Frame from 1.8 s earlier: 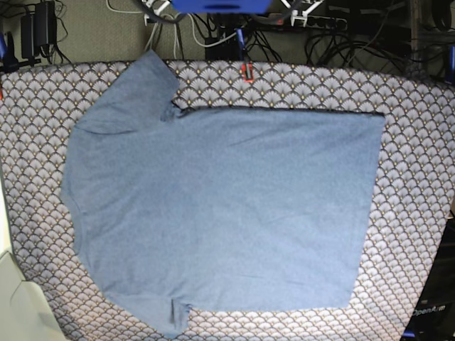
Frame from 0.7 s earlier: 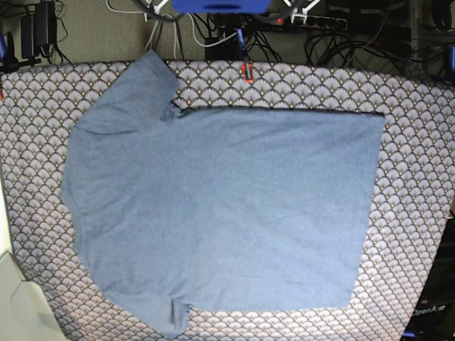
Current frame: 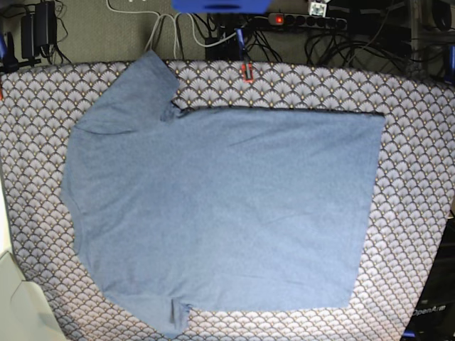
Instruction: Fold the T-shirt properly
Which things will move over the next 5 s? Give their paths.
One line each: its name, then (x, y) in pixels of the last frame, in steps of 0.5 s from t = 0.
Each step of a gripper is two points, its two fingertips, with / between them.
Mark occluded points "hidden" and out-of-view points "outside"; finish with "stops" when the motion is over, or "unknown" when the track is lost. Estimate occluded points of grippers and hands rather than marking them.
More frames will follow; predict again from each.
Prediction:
robot's left gripper: outside (321, 5)/(320, 5) (342, 65)/(324, 62) (298, 111)/(279, 106) (250, 114)/(233, 108) (269, 115)/(251, 111) (316, 117)/(298, 115) (336, 109)/(318, 108) (370, 107)/(348, 108) (385, 110)/(364, 112) (399, 115)/(379, 118)
robot's right gripper: outside outside (96, 47)/(83, 48) (116, 103)/(102, 105) (100, 127)/(86, 130) (102, 127)/(88, 129) (98, 132)/(85, 135) (91, 136)/(74, 139) (87, 127)/(66, 129) (106, 102)/(84, 104) (128, 94)/(106, 96)

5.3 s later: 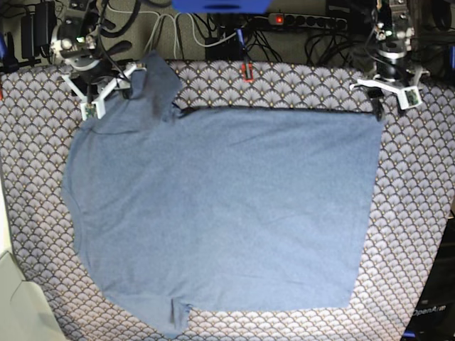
blue T-shirt: (212, 204) (212, 204) (212, 204) (212, 204) (212, 204) (212, 204) (212, 205) (210, 212) (212, 230) (212, 235) (212, 243)
robot's left gripper: (397, 114)/(378, 119) (392, 119)/(373, 125) (377, 127)/(358, 131) (367, 131)/(365, 131) (367, 128)/(366, 129) (368, 124)/(366, 125) (370, 130)/(368, 130) (377, 161)/(376, 161) (382, 188)/(381, 189) (379, 201)/(378, 201) (380, 221)/(379, 222)
robot's right gripper: (128, 95)/(106, 97) (128, 95)/(106, 97) (128, 94)/(106, 97) (128, 94)/(106, 97) (138, 89)/(116, 95) (130, 100)/(127, 101) (117, 111)/(115, 112) (103, 147)/(102, 147) (95, 186)/(94, 186) (113, 218)/(112, 218) (125, 239)/(124, 240)

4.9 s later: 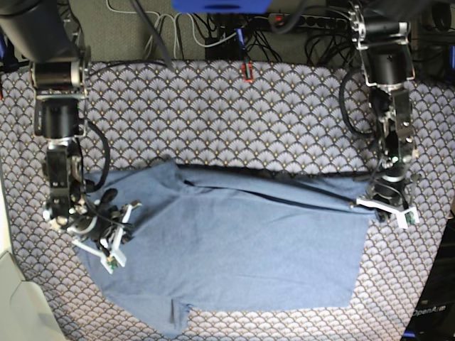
robot's left gripper: (380, 220)/(379, 220) (381, 232)/(380, 232) (381, 234)/(380, 234) (380, 233)/(379, 233) (366, 222)/(365, 223) (367, 222)/(366, 223) (366, 215)/(365, 215) (367, 211)/(365, 211) (366, 206)/(365, 207) (368, 215)/(367, 216) (367, 242)/(366, 243)
robot's right gripper: (129, 236)/(128, 237) (120, 252)/(119, 253) (112, 266)/(111, 266) (118, 247)/(117, 248) (129, 244)/(118, 249) (138, 248)/(127, 251) (128, 230)/(117, 234) (129, 229)/(128, 229) (116, 267)/(115, 267) (116, 274)/(115, 275) (115, 290)/(114, 291)

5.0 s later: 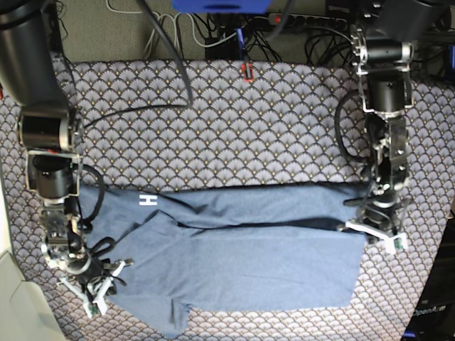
robot's left gripper: (367, 242)/(366, 243) (360, 246)/(358, 247) (369, 246)/(355, 250) (363, 198)/(349, 201) (381, 180)/(357, 189) (379, 193)/(355, 203) (374, 192)/(357, 199) (367, 195)/(362, 197) (367, 194)/(362, 196) (367, 193)/(362, 195) (373, 198)/(368, 200)
robot's right gripper: (115, 290)/(114, 291) (112, 279)/(111, 279) (88, 257)/(79, 259) (80, 206)/(63, 212) (71, 189)/(53, 194) (70, 190)/(53, 194) (69, 191)/(51, 195) (75, 184)/(58, 190) (84, 186)/(67, 192) (78, 191)/(76, 192) (76, 183)/(74, 185)

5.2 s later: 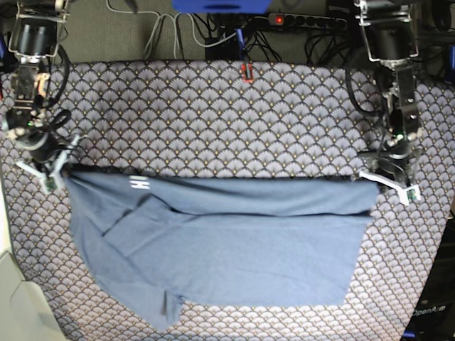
blue T-shirt: (213, 241) (204, 232) (200, 227) (200, 227) (200, 227) (203, 221) (209, 208) (216, 188) (220, 175) (221, 170) (220, 169)
robot's left gripper: (381, 191)/(376, 193) (387, 187)/(382, 188) (387, 180)/(363, 187) (374, 185)/(349, 192) (360, 186)/(344, 190) (353, 180)/(352, 180) (373, 152)/(371, 153) (381, 140)/(379, 141) (386, 120)/(385, 120) (390, 116)/(388, 116) (391, 115)/(385, 116)
robot's right gripper: (69, 173)/(66, 175) (68, 143)/(65, 144) (70, 143)/(67, 144) (70, 143)/(67, 144) (70, 144)/(67, 145) (67, 153)/(64, 154) (71, 123)/(68, 124) (68, 107)/(65, 108) (69, 96)/(66, 98) (71, 91)/(69, 92) (70, 87)/(68, 88)

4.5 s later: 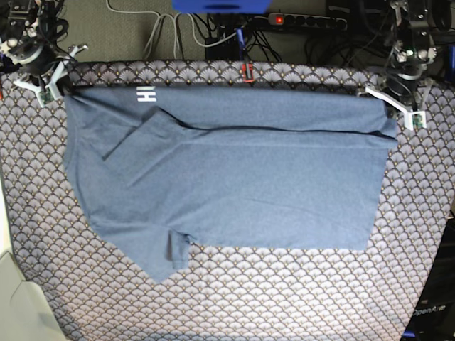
robot's left gripper: (390, 116)/(388, 116) (390, 115)/(386, 116) (399, 114)/(380, 116) (408, 123)/(389, 126) (421, 185)/(403, 193) (387, 225)/(368, 231) (376, 237)/(358, 241) (376, 240)/(358, 245) (382, 240)/(364, 245) (385, 239)/(367, 244) (377, 234)/(359, 238)
robot's right gripper: (71, 91)/(68, 92) (71, 87)/(68, 88) (67, 88)/(56, 93) (46, 111)/(35, 116) (58, 172)/(47, 177) (89, 235)/(78, 239) (96, 227)/(79, 232) (99, 231)/(82, 235) (98, 227)/(80, 228) (101, 223)/(87, 224) (98, 223)/(97, 223)

